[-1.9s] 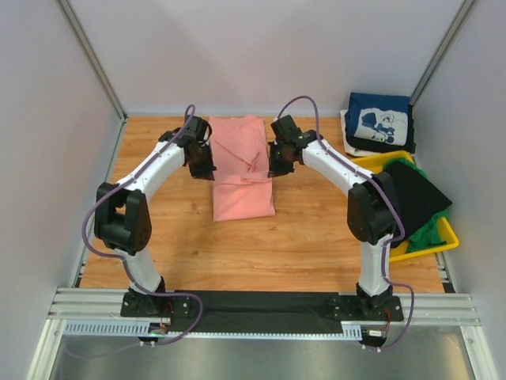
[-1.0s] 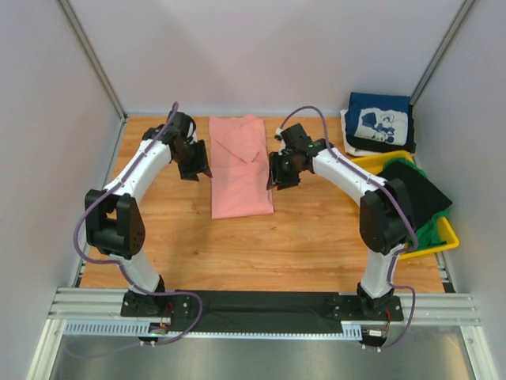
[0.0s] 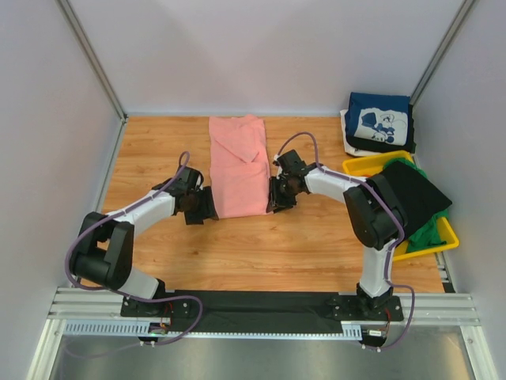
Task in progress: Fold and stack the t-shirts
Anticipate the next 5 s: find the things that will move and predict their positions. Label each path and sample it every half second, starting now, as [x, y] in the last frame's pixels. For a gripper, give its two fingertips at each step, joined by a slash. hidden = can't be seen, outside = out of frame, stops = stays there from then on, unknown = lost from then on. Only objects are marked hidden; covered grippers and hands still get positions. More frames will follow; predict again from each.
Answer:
pink t-shirt: [240, 167] [240, 167] [240, 171] [239, 175] [239, 186] [239, 194] [240, 194] [240, 191] [239, 185] [237, 178] [236, 176]
robot's left gripper: [204, 222]/[218, 218] [208, 219]/[220, 215] [216, 216]/[216, 216] [209, 215]/[209, 215] [198, 237]/[198, 237] [198, 223]/[198, 223] [204, 193]/[204, 193] [204, 176]/[204, 176] [207, 165]/[207, 165] [190, 151]/[204, 140] [197, 156]/[211, 149]
robot's right gripper: [267, 211]/[273, 211] [270, 212]/[270, 212] [270, 212]/[270, 212] [271, 214]/[271, 214] [270, 235]/[270, 235] [275, 217]/[275, 217] [276, 192]/[276, 192] [272, 173]/[272, 173] [271, 162]/[271, 162] [259, 141]/[276, 144] [251, 167]/[259, 168]

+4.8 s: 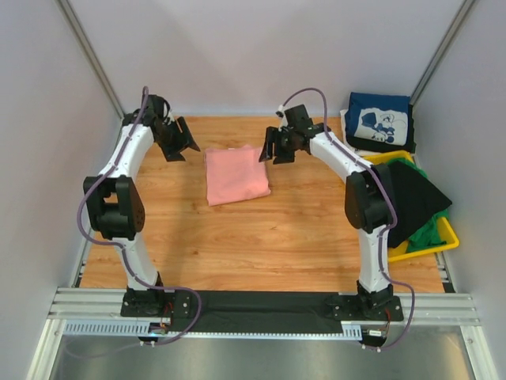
pink t-shirt: [236, 175] [236, 177] [236, 181] [237, 190] [237, 190] [236, 190] [252, 185] [300, 167] [346, 146] [363, 120] [369, 117]
robot's left gripper: [186, 159]/[200, 150] [217, 159]/[229, 154] [209, 159]/[221, 155] [182, 168]/[201, 167] [172, 215]/[190, 213] [167, 215]/[185, 213] [168, 215]/[185, 213] [168, 215]/[185, 213] [169, 214]/[185, 212] stops
robot's right gripper: [261, 161]/[273, 163] [253, 186]/[257, 188] [250, 197]/[254, 199] [251, 194]/[270, 196] [271, 186]/[289, 192] [262, 179]/[272, 183] [266, 188]/[267, 189] [310, 160]/[310, 160] [364, 129]/[364, 129] [382, 98]/[382, 97] [392, 97]/[392, 96]

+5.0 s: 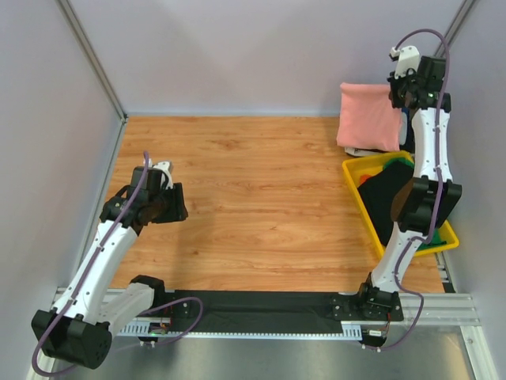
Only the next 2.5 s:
robot's left gripper: [172, 215]/[187, 214] [173, 216]/[188, 214] [172, 216]/[188, 215] [172, 217]/[188, 215] [165, 215]/[191, 212] [158, 212]/[186, 209]
robot's right gripper: [393, 95]/[394, 95] [400, 97]/[400, 97] [404, 94]/[404, 94] [395, 100]/[421, 100] [424, 57]/[454, 70] [320, 178]/[343, 188]

